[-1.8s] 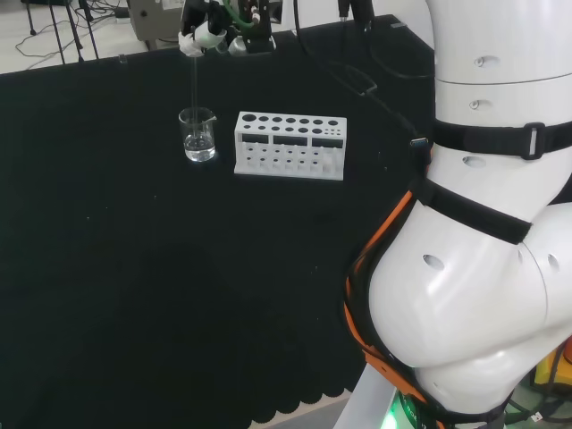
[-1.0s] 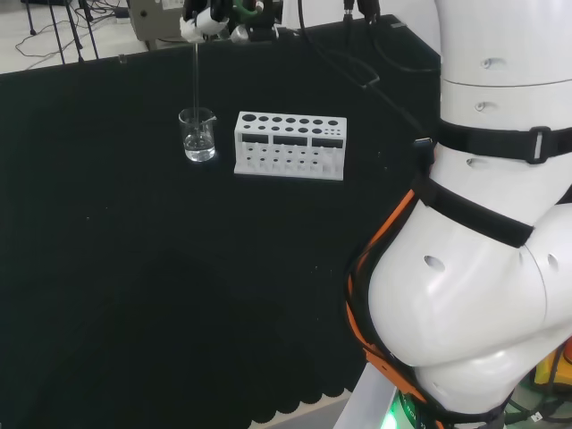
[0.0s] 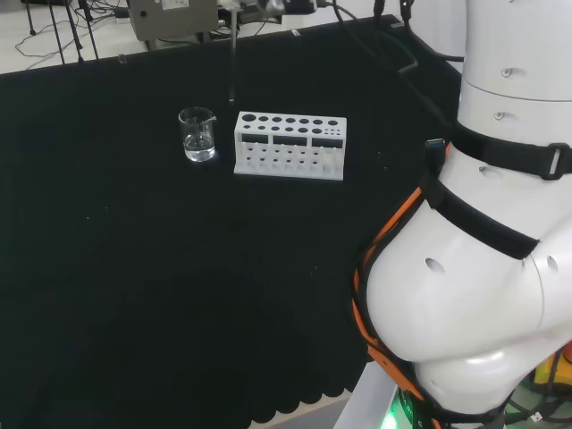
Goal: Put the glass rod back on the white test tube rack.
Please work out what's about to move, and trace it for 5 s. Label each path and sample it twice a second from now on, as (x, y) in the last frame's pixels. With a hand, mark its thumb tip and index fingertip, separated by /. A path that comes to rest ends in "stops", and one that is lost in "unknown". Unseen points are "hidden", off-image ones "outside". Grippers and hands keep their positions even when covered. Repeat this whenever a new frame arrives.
glass rod: (233, 46) (273, 42) (302, 38) (304, 41) (307, 45) (316, 53) (325, 55) (319, 57) (309, 60) (304, 62) (303, 61)
five-fingered robot hand: (233, 4)/(225, 1) (274, 2)/(267, 0) (307, 0)/(300, 0) (309, 2)/(302, 0) (312, 4)/(305, 2) (322, 13)/(314, 9) (330, 15)/(322, 11) (323, 17)/(315, 13) (314, 20)/(306, 16) (309, 22)/(301, 18) (306, 22)/(299, 18)

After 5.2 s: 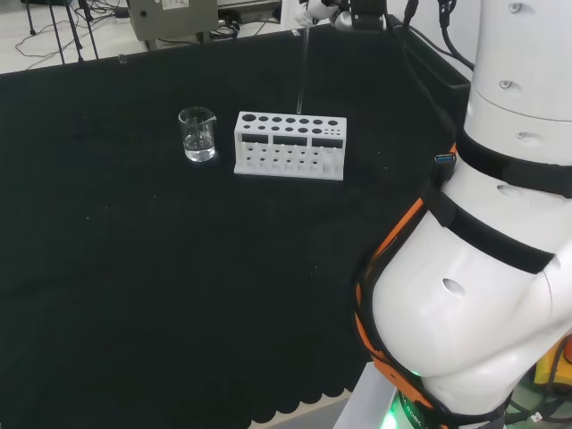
glass rod: (304, 61) (312, 65) (310, 68) (307, 70) (307, 71) (311, 71) (311, 80) (306, 89) (304, 94) (302, 99) (303, 104)
five-fingered robot hand: (307, 21)/(299, 18) (316, 26)/(307, 22) (313, 30)/(305, 25) (311, 30)/(303, 26) (310, 31)/(301, 27) (314, 32)/(306, 27) (315, 41)/(307, 36) (309, 50)/(301, 45) (306, 56)/(298, 51) (303, 62)/(295, 57) (303, 67)/(295, 63)

